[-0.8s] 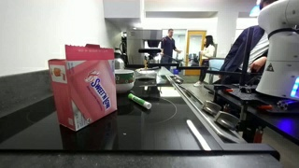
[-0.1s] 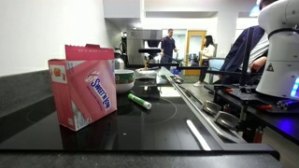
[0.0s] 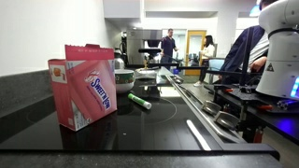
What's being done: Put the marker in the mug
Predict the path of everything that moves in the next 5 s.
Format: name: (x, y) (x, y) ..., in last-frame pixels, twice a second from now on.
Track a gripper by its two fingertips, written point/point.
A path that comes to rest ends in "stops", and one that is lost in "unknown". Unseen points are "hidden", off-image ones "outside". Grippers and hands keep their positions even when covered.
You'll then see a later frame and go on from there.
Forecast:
green and white marker: (140, 101) (140, 101) (140, 101) (140, 101) (140, 101) (140, 101) (139, 101) (136, 94) (131, 75) (134, 64) (132, 56)
gripper: outside (207, 23)/(205, 8) (178, 51)/(159, 46) (163, 76)/(144, 79) (157, 88)/(138, 95) (150, 91)/(132, 97) (139, 100)/(133, 103) (134, 98)/(130, 100) (130, 73)/(126, 74) (134, 60)/(129, 61) (132, 52)/(128, 52)

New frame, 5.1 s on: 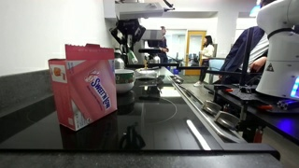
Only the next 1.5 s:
green and white marker: (131, 55) (121, 51) (116, 51) (117, 55)
gripper: (131, 51)/(127, 52) (127, 50)/(123, 51) (118, 54)/(114, 55) (122, 58)/(118, 59)

